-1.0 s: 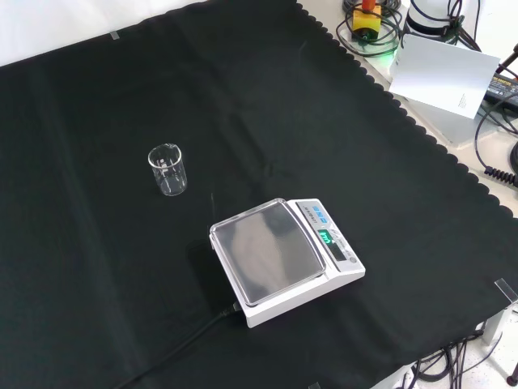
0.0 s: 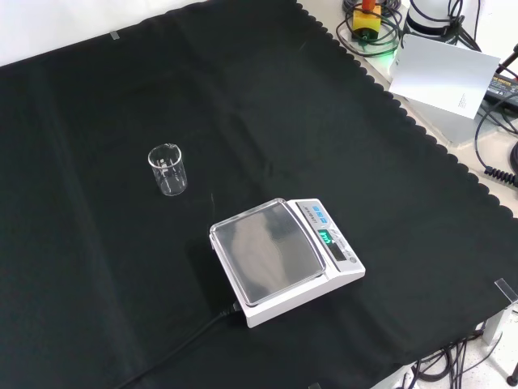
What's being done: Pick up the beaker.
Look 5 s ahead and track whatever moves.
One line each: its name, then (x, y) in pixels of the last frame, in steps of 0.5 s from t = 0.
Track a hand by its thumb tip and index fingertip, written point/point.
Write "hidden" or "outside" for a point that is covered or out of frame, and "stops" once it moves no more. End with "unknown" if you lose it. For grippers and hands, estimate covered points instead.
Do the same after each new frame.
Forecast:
white five-fingered robot hand: outside outside (251, 28)/(167, 4) (230, 70)/(146, 51) (209, 111)/(126, 98) (193, 148)/(113, 141) (196, 159)/(118, 157) (196, 168)/(119, 168) (191, 176)/(117, 177) (189, 183)/(122, 185) (189, 184)/(139, 183)

